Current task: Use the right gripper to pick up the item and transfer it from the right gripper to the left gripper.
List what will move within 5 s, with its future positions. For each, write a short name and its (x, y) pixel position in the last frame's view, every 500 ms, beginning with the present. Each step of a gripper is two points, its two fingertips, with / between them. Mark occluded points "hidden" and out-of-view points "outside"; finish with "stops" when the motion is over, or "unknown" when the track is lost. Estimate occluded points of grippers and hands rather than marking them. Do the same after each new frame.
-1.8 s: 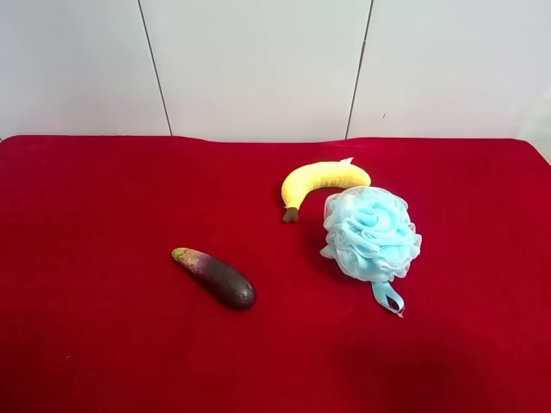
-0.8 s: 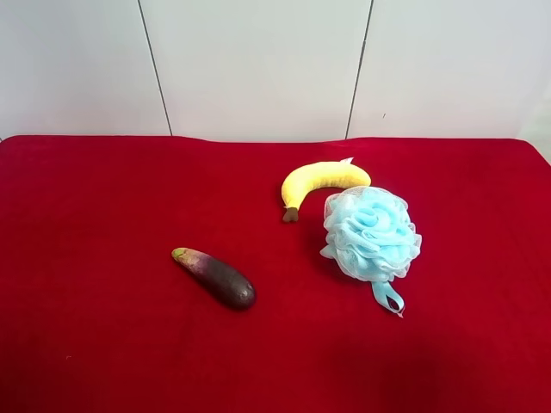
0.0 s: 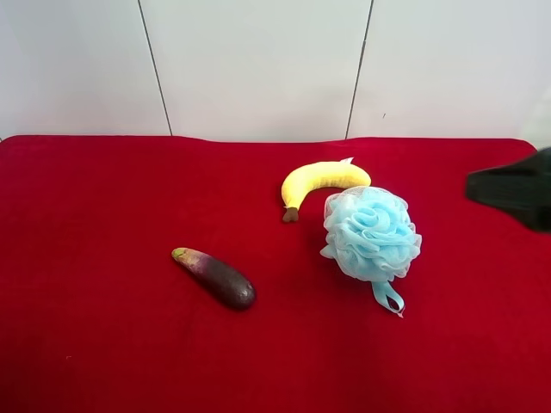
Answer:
light blue bath pouf: (371, 236) (371, 236) (370, 236) (373, 236) (374, 234) (373, 232) (358, 207) (300, 204) (260, 138) (229, 83) (217, 80)
right gripper: (467, 191)/(468, 181) (405, 194)/(415, 175) (364, 217)/(379, 193) (371, 218)/(378, 203) (378, 215)/(380, 206) (376, 214)/(379, 205) (364, 185)/(367, 177) (315, 182)/(318, 173) (280, 110)/(284, 103) (253, 50)/(258, 44) (242, 46)/(247, 40)

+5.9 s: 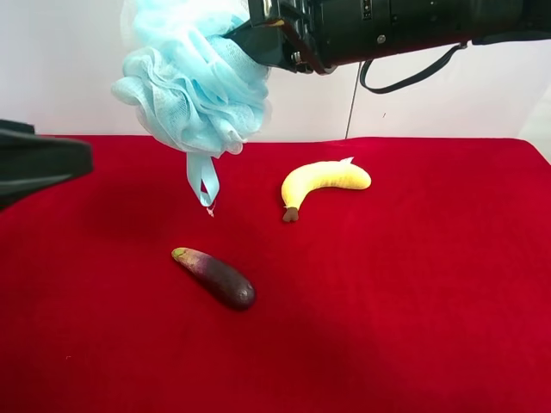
light blue bath pouf: (195, 76) (198, 74) (203, 72) (206, 67) (205, 63) stops
left gripper: (91, 157)/(34, 135) (116, 122)/(90, 105) (159, 100)/(147, 80) (229, 116)/(198, 73) (233, 111)/(213, 79) (208, 97)/(203, 86) stops
right gripper: (222, 38)/(227, 33) (225, 34)/(230, 29) (228, 30)/(233, 25) (227, 27)/(232, 22) (223, 24)/(228, 19) (228, 29)/(232, 19) (247, 44)/(253, 28) (348, 99)/(378, 66) (510, 256)/(542, 221) outside outside

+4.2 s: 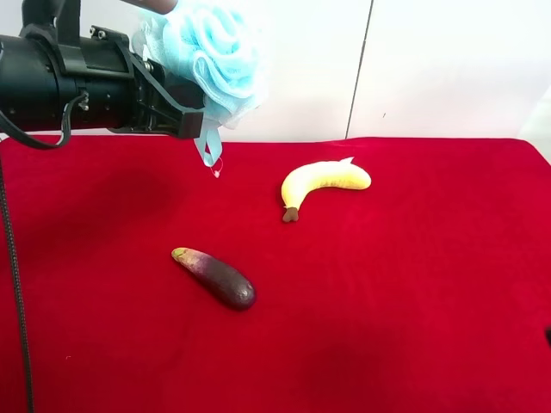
light blue bath pouf: (202, 60) (202, 60) (202, 60) (203, 60) (211, 67) (183, 78) (111, 93) (111, 152) (126, 220) (131, 247) (131, 247)
left gripper: (208, 96)/(202, 86) (208, 96)/(202, 86) (208, 96)/(202, 86) (208, 97)/(203, 86) (213, 104)/(207, 93) (179, 105)/(173, 96) (96, 100)/(88, 92) (99, 162)/(91, 156) (119, 237)/(110, 233) (134, 269)/(112, 261) (145, 272)/(101, 255)

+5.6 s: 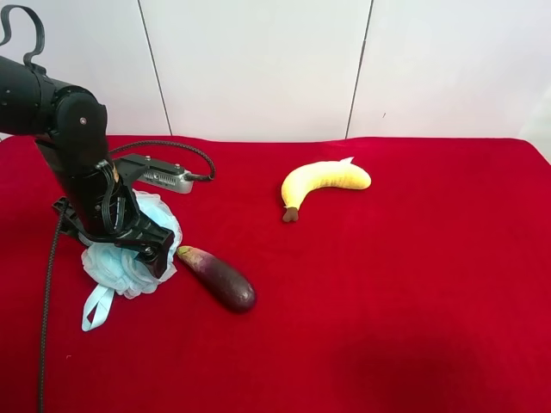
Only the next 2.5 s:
left gripper: (159, 276)/(89, 248) (135, 255)/(76, 234) (83, 265)/(72, 255) (48, 320)/(39, 314) outside outside

